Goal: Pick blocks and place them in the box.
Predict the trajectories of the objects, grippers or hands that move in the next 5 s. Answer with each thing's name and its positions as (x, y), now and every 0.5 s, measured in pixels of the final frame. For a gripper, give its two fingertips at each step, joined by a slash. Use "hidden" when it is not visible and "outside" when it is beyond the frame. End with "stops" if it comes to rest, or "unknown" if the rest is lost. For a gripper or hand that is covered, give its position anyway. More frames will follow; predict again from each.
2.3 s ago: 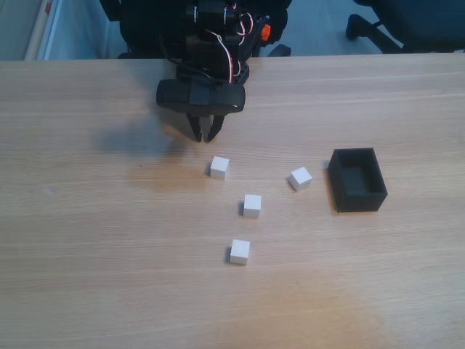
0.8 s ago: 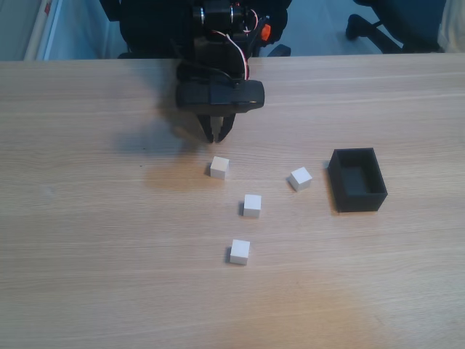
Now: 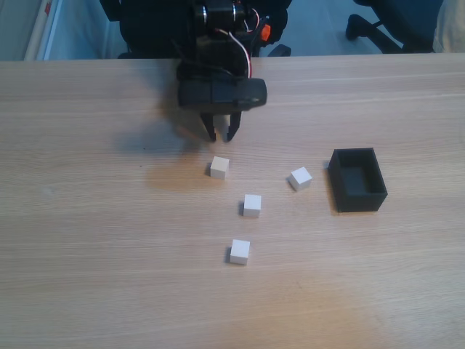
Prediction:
white cube: (219, 168) (219, 168) (219, 168) (219, 168) (219, 168) (260, 155) (300, 143) (340, 130) (363, 142) (373, 153) (365, 162)
gripper: (217, 137)/(224, 137) (215, 140)/(234, 140) (213, 148)/(235, 150) (213, 159)/(235, 162) (210, 171)/(227, 173) (213, 173)/(221, 174) (268, 147)/(277, 146) (336, 137)/(345, 133) (380, 139)/(388, 135) (365, 151)/(378, 145) (314, 145)/(330, 139)

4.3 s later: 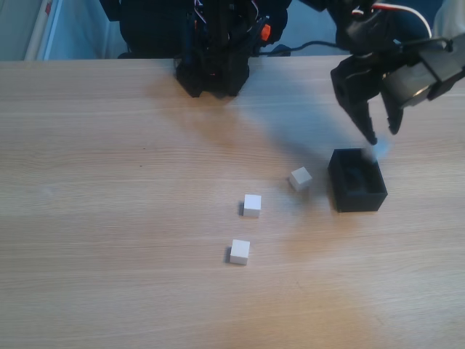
white cube: (376, 150) (368, 159) (360, 168) (355, 173) stops
white cube: (300, 179) (300, 179) (300, 179) (300, 179) (300, 179) (300, 179) (297, 180) (313, 172) (365, 153) (359, 179) (356, 189)
gripper: (380, 144)/(392, 137) (343, 148)/(358, 141) (287, 142)/(304, 136) (294, 163)/(312, 157) (296, 176)/(314, 170) (295, 186)/(313, 181) (295, 189)/(302, 186) (311, 183)/(319, 180) (363, 163)/(371, 158) (372, 169)/(386, 160) (310, 180)/(328, 175)

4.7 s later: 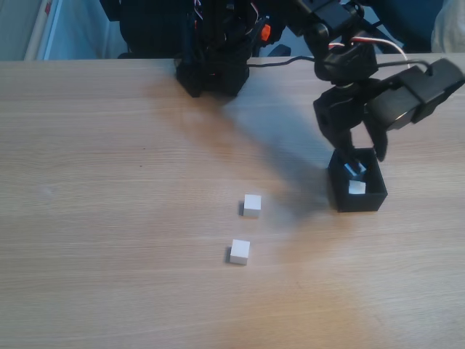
white cube: (356, 189) (356, 189) (356, 189) (356, 189) (356, 189) (356, 189) (356, 189) (357, 190) (361, 191) (364, 193) (366, 194)
white cube: (252, 206) (252, 206) (252, 206) (252, 206) (252, 206) (262, 198) (302, 176) (349, 157) (349, 168) (350, 178) (350, 185)
gripper: (365, 175)/(381, 166) (274, 183)/(295, 181) (244, 187)/(267, 189) (246, 198)/(268, 202) (243, 210)/(265, 214) (244, 211)/(252, 213) (304, 184)/(313, 182) (363, 161)/(371, 157) (362, 174)/(377, 167) (301, 180)/(310, 178) (246, 203)/(271, 204)

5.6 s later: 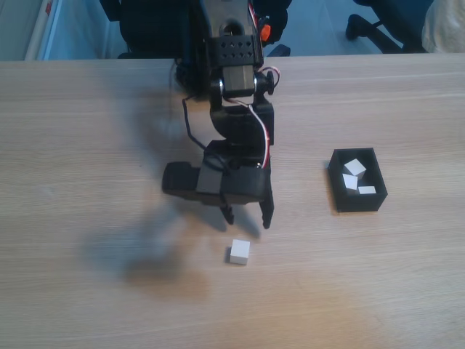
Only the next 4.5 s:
white cube: (240, 252) (240, 252) (248, 245) (261, 234) (279, 220) (313, 197) (348, 175) (362, 166) stops
gripper: (237, 229)/(264, 232) (228, 248)/(255, 253) (228, 258)/(255, 262) (228, 258)/(237, 260) (288, 221)/(297, 220) (359, 151)/(368, 147) (361, 154)/(378, 147) (285, 141)/(285, 141) (236, 145)/(236, 145) (218, 144)/(218, 144)

